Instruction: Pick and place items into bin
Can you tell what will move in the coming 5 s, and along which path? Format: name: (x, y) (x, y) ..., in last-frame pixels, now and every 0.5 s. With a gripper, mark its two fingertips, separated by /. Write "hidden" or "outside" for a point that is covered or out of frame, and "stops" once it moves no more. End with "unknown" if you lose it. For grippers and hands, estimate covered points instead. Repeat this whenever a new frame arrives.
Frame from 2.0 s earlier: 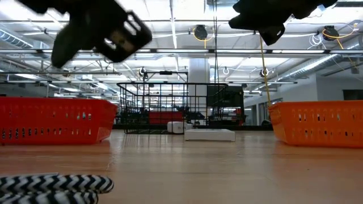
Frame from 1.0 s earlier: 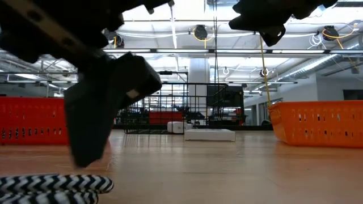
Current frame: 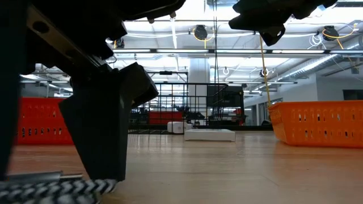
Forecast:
black and white braided cable: (54, 190) (65, 167) (62, 160) (64, 154) (67, 153) (70, 154) (71, 155) (72, 155) (76, 144) (76, 112) (85, 75)
robot's left gripper: outside outside (101, 177)/(100, 177) (126, 123)/(124, 123) (138, 121)/(126, 114) (112, 130)/(65, 117) (113, 139)/(78, 138) (97, 170)/(57, 179) (96, 162)/(93, 163) (105, 124)/(103, 124) (124, 76)/(124, 76)

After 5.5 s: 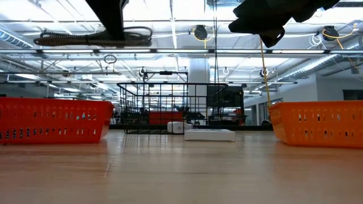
black and white braided cable: (94, 39) (75, 66) (67, 77) (68, 76) (69, 85) (73, 111) stops
robot's left gripper: (121, 44)/(120, 44) (99, 83)/(99, 83) (90, 73)/(90, 73) (97, 74)/(97, 73) (99, 74)/(99, 71) (101, 73)/(101, 70) (142, 41)/(141, 35) (168, 18)/(169, 12) (182, 30)/(183, 25) (185, 44)/(186, 39) (189, 36)/(190, 31)
robot's right gripper: (233, 9)/(229, 22) (238, 21)/(233, 33) (235, 13)/(231, 26) (234, 14)/(231, 27) (234, 14)/(230, 27) (234, 14)/(230, 27) (232, 7)/(228, 21) (232, 7)/(228, 20) (231, 4)/(227, 18) stops

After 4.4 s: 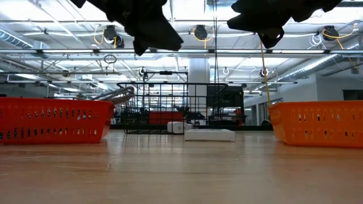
robot's left gripper: (182, 45)/(183, 41) (191, 34)/(192, 29) (188, 34)/(189, 29) (188, 38)/(189, 32) (189, 42)/(190, 37) (192, 49)/(193, 45) (195, 47)/(196, 42) (197, 36)/(197, 35) (198, 36)/(198, 35) (197, 43)/(198, 43) (197, 44)/(198, 42)
robot's right gripper: (231, 4)/(227, 18) (231, 3)/(227, 17) (230, 3)/(227, 17) (230, 7)/(226, 21) (221, 25)/(219, 36) (221, 26)/(220, 36) (223, 33)/(223, 33) (229, 29)/(229, 29) (231, 42)/(231, 42) (216, 63)/(216, 63) (206, 103)/(206, 103)

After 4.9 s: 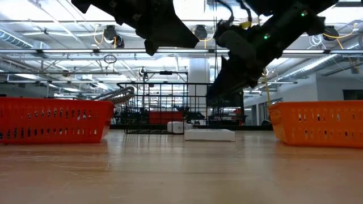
flat white box: (210, 135) (210, 135) (219, 137) (215, 141) (220, 152) (221, 154) (221, 154) (221, 154) (221, 154) (210, 151) (201, 148)
robot's left gripper: (198, 43)/(198, 42) (193, 50)/(194, 49) (181, 53)/(181, 50) (164, 39)/(163, 36) (154, 36)/(153, 32) (141, 30)/(140, 28) (160, 46)/(160, 46) (174, 99)/(174, 98) (194, 126)/(194, 126) (166, 105)/(166, 105) (138, 117)/(138, 117)
robot's right gripper: (206, 94)/(206, 94) (201, 126)/(201, 126) (210, 130)/(210, 130) (207, 136)/(207, 136) (209, 152)/(209, 152) (197, 91)/(197, 91) (205, 98)/(205, 98) (248, 102)/(248, 102) (279, 118)/(279, 118) (232, 143)/(232, 143) (225, 136)/(225, 136)

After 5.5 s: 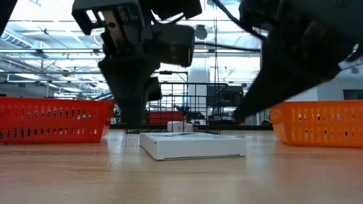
flat white box: (192, 146) (183, 146) (175, 146) (169, 135) (165, 118) (175, 108) (177, 108) (177, 107) (164, 108) stops
orange plastic basket: (319, 124) (307, 123) (292, 122) (280, 122) stops
robot's left gripper: (135, 128)/(135, 128) (132, 161)/(132, 160) (139, 162)/(139, 162) (135, 165)/(135, 165) (139, 163)/(139, 163) (159, 158)/(159, 158) (159, 157)/(159, 157) (156, 158)/(155, 157) (138, 140)/(137, 139) (146, 135)/(145, 135) (151, 133)/(151, 132)
robot's right gripper: (233, 113)/(233, 113) (229, 143)/(229, 143) (211, 140)/(211, 140) (202, 113)/(202, 113) (195, 90)/(195, 90) (183, 82)/(183, 82) (185, 87)/(185, 87) stops

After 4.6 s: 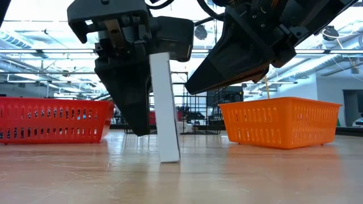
robot's left gripper: (146, 135)/(145, 135) (151, 133)/(151, 132) (157, 131)/(156, 130) (157, 131)/(157, 130) (151, 133)/(150, 133) (168, 61)/(166, 58) (158, 35)/(155, 34) (145, 53)/(142, 53) (138, 49)/(134, 47) (134, 9)/(130, 6) outside
robot's right gripper: (184, 85)/(184, 85) (184, 85)/(184, 85) (184, 84)/(184, 84) (184, 84)/(184, 84) (201, 77)/(201, 77) (206, 42)/(206, 43) (207, 42)/(206, 48) (223, 46)/(210, 45) (193, 43)/(180, 38) (188, 25)/(173, 23) (187, 36)/(169, 34)

